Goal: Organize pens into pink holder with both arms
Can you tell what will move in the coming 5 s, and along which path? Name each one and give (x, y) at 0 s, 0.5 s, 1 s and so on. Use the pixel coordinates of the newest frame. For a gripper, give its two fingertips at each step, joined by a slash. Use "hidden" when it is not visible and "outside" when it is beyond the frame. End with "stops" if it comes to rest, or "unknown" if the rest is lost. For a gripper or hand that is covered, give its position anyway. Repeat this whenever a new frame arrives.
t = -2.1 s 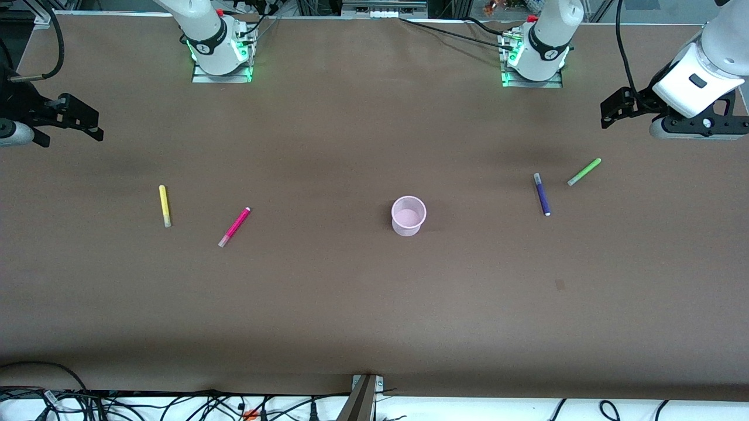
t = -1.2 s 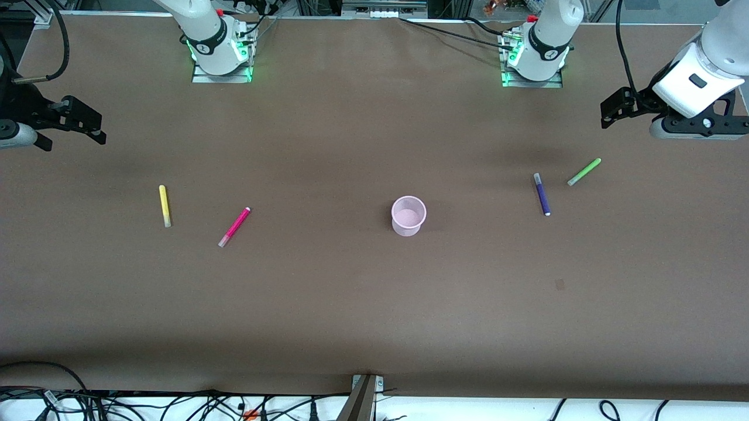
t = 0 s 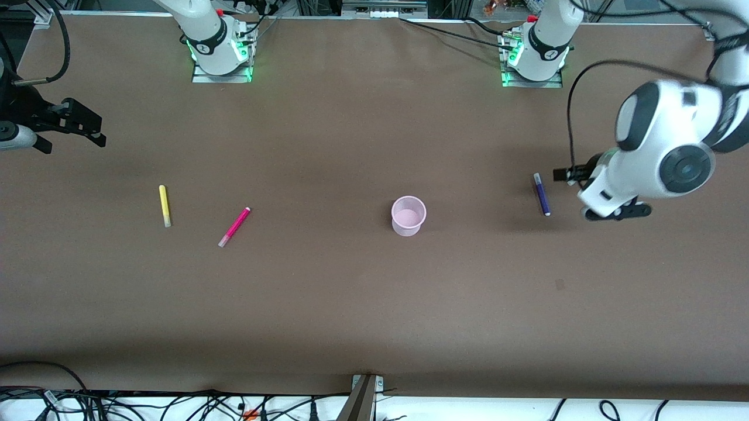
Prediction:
purple pen: (542, 194) (542, 194) (542, 194) (543, 194) (544, 194) (542, 194) (515, 198) (460, 205) (419, 221) (406, 220) (405, 219)
robot's left gripper: (560, 172)/(597, 169) (543, 206)/(574, 201) (529, 204)/(557, 201) (537, 207)/(547, 206) (540, 207)/(546, 206) (543, 207)/(549, 208) (507, 206)/(513, 209) (453, 214)/(459, 217) (409, 230)/(414, 234) (396, 222)/(401, 227) (393, 215)/(415, 233)
robot's right gripper: (53, 149)/(102, 143) (54, 149)/(103, 143) (55, 149)/(104, 143) (55, 149)/(104, 143) (55, 150)/(104, 144) (66, 155)/(113, 149) (89, 171)/(132, 165) (103, 170)/(143, 165) (121, 177)/(158, 181) (181, 202)/(212, 214) (216, 204)/(242, 218)

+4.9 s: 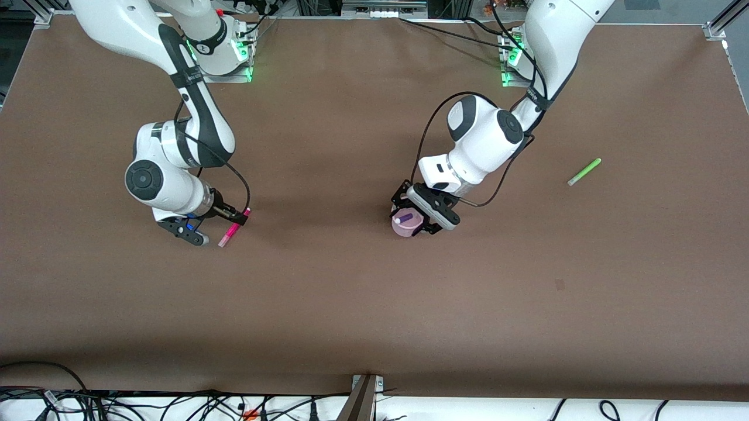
pink pen: (235, 227) (235, 227) (235, 227) (241, 223) (252, 216) (315, 189) (375, 184) (420, 197) (421, 209) stops
robot's left gripper: (392, 216)/(411, 233) (421, 200)/(447, 222) (482, 179)/(509, 202) (542, 168)/(584, 180) (609, 158)/(661, 159) (623, 141)/(673, 140) (618, 141)/(667, 140) stops
robot's right gripper: (214, 204)/(241, 219) (223, 206)/(245, 220) (235, 208)/(248, 217) (240, 211)/(244, 214) (259, 200)/(263, 204) (318, 175)/(322, 179) (397, 163)/(399, 169) (435, 192)/(435, 199) (435, 204)/(436, 210) stops

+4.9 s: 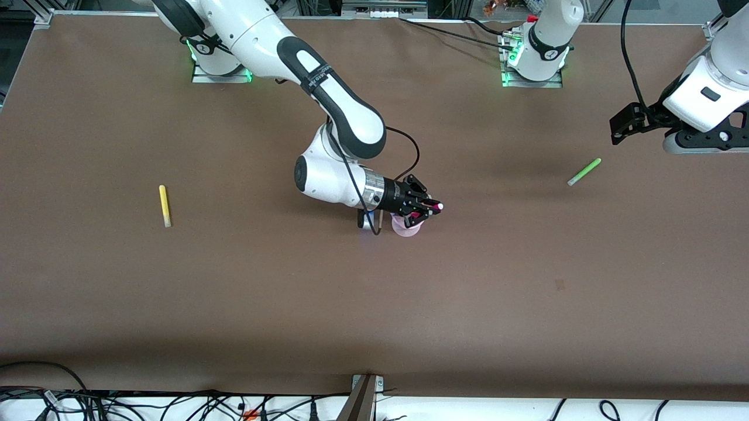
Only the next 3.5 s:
pink pen: (421, 213) (419, 216) (417, 219) (416, 221) (411, 223) stops
robot's right gripper: (437, 205)/(437, 211) (439, 205)/(440, 211) (434, 211)/(434, 217) (429, 215)/(429, 221) (421, 216)/(422, 223) (419, 207)/(422, 233) (398, 205)/(409, 234) (335, 201)/(354, 226)

